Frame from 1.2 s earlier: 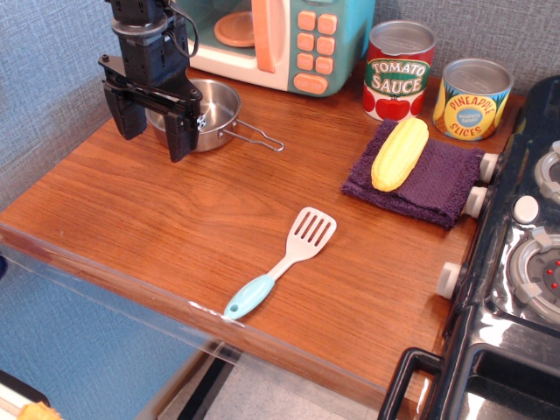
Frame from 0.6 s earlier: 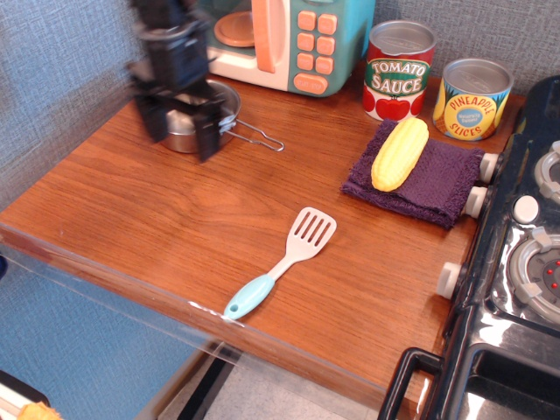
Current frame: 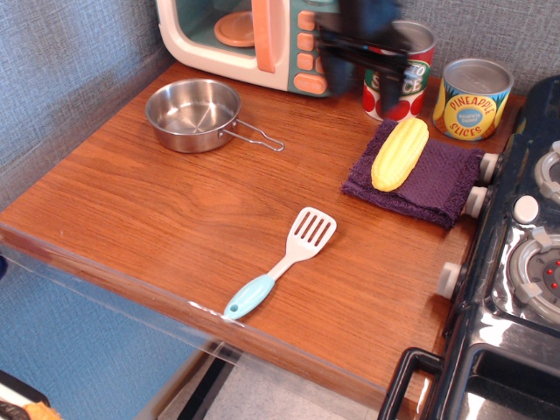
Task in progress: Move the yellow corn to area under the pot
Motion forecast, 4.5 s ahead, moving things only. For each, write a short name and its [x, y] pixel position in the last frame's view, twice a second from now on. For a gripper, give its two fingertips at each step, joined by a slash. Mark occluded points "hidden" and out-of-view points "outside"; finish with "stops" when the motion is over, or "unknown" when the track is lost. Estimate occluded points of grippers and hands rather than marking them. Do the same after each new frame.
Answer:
yellow corn: [400, 154] [397, 155] [385, 159] [356, 159] [261, 148] [166, 136] [93, 143] [63, 173] [71, 181] [73, 182]
purple cloth: [415, 173] [414, 174] [409, 180] [406, 184] [406, 186] stops
black robot gripper: [338, 92]/[388, 112] [398, 122]/[441, 148] [374, 149]/[412, 174] [336, 168]/[370, 193] [241, 157]/[276, 180] [146, 145]/[182, 168] [73, 148]/[110, 171] [45, 170]/[83, 194] [51, 151]/[92, 178] [42, 100]/[86, 128]

